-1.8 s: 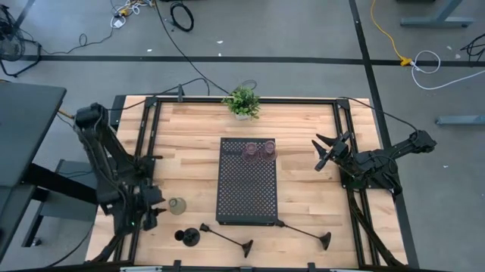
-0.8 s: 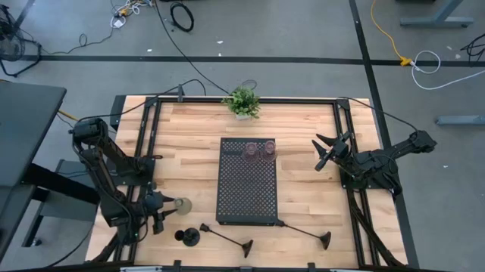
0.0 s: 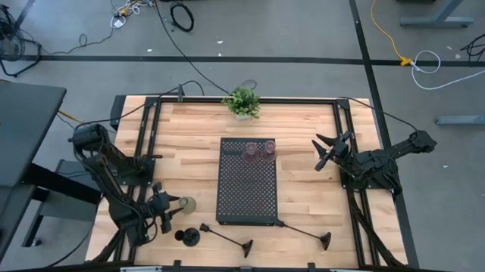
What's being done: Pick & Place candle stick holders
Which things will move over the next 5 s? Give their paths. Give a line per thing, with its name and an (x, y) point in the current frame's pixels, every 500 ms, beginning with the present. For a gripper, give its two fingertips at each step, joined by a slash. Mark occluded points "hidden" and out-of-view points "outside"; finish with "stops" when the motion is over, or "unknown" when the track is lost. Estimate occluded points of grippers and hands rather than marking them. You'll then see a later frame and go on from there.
green glass candle holder: (187, 205) (187, 205) (188, 205) (187, 202) (187, 189) (195, 170) (213, 158) (228, 152) stops
robot's left gripper: (182, 199)/(184, 207) (185, 196)/(189, 208) (189, 198)/(192, 205) (190, 198)/(193, 204) (189, 183)/(191, 189) (199, 164)/(201, 171) (219, 150)/(220, 156) (236, 145)/(237, 152) (237, 145)/(238, 151) (235, 140)/(239, 153) (233, 136)/(236, 150)

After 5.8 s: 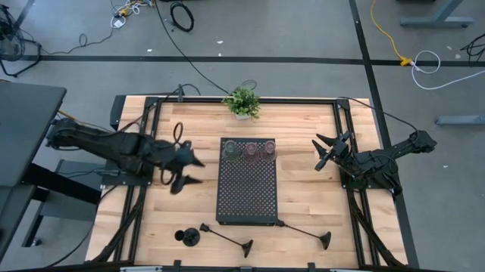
short black candlestick holder: (188, 236) (188, 236) (188, 236) (188, 236) (188, 236) (188, 237) (189, 239) (190, 241) (196, 234) (211, 218) (220, 208)
robot's left gripper: (205, 167)/(203, 182) (188, 197)/(183, 213) (180, 217)/(175, 234) (188, 226)/(185, 244) (191, 227)/(190, 244) (191, 234)/(191, 239) (192, 235)/(192, 236) (193, 242)/(193, 243) (199, 232)/(199, 233) (216, 217)/(216, 218) (228, 201)/(228, 202)

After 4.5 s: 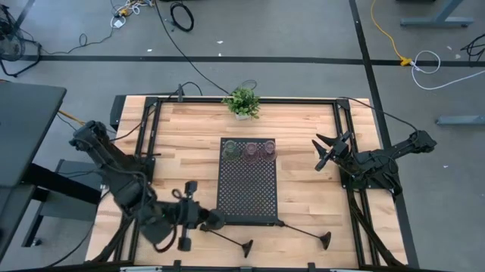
short black candlestick holder: (211, 218) (220, 208) (227, 207) (229, 207) stops
robot's left gripper: (216, 217)/(216, 218) (228, 201)/(228, 202) (235, 204)/(235, 205) (236, 203)/(235, 205) (236, 204)/(236, 206) (236, 202)/(235, 207) (231, 199)/(230, 209) (210, 203)/(209, 213) (208, 222)/(207, 232) stops

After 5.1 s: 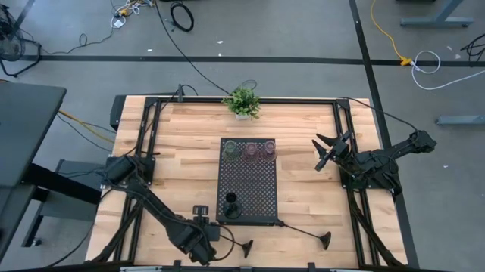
tall black candlestick holder: (227, 239) (227, 239) (227, 236) (223, 232) (211, 240) (205, 239) (199, 229) (194, 214) (192, 198) (204, 176) (215, 155)
robot's left gripper: (206, 224)/(206, 233) (207, 225)/(206, 234) (205, 227)/(205, 233) (200, 227)/(200, 233) (188, 235)/(187, 241) (177, 233)/(176, 240) (166, 236)/(166, 243) (155, 236)/(157, 242) (163, 213)/(165, 218) (183, 187)/(185, 193) (193, 167)/(194, 173)
robot's right gripper: (312, 139)/(316, 135) (312, 139)/(316, 135) (312, 139)/(316, 135) (312, 139)/(316, 135) (312, 139)/(316, 135) (312, 139)/(316, 135) (308, 146)/(311, 140) (311, 169)/(309, 163) (308, 172)/(306, 166) (296, 177)/(294, 170) (282, 172)/(281, 164)

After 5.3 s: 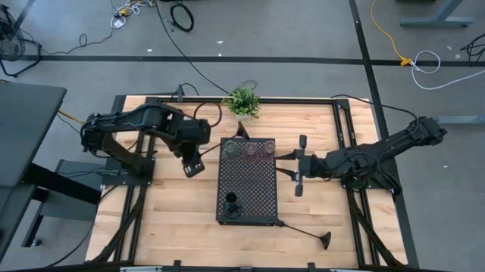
tall black candlestick holder: (222, 143) (223, 139) (224, 136) (224, 137) (224, 137) (224, 138) (225, 138) (225, 141) (225, 139) (225, 132) (231, 138)
robot's left gripper: (195, 158)/(197, 163) (196, 155)/(198, 160) (197, 153)/(199, 158) (197, 154)/(199, 158) (197, 154)/(199, 158) (197, 154)/(199, 159) (197, 154)/(199, 159) (196, 154)/(198, 158) (197, 149)/(200, 156) (193, 135)/(197, 143) (181, 120)/(185, 129)
robot's right gripper: (272, 167)/(273, 159) (252, 153)/(254, 145) (233, 153)/(235, 146) (229, 144)/(230, 137) (226, 137)/(227, 132) (224, 139)/(225, 133) (221, 139)/(222, 133) (220, 137)/(220, 137) (222, 135)/(222, 135) (225, 124)/(225, 124) (236, 132)/(236, 132)

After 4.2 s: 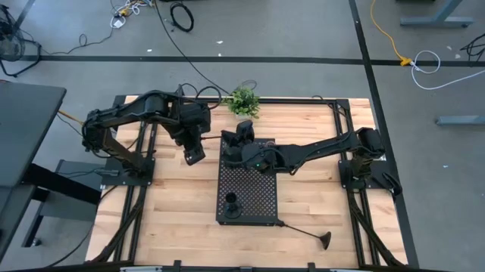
tall black candlestick holder: (225, 137) (224, 129) (237, 148) (246, 184) (257, 197) (261, 205) (255, 207) (250, 208) (248, 207) stops
robot's left gripper: (196, 148)/(199, 155) (190, 127)/(194, 135) (179, 122)/(183, 131) (178, 124)/(181, 134) (177, 128)/(181, 139) stops
robot's right gripper: (224, 131)/(224, 131) (228, 124)/(228, 123) (241, 145)/(241, 145) (246, 183)/(246, 183) (251, 202)/(251, 202) (256, 204)/(256, 204) (249, 210)/(249, 210) (244, 209)/(244, 209) (241, 206)/(241, 206) (241, 202)/(241, 202) (240, 199)/(240, 199)

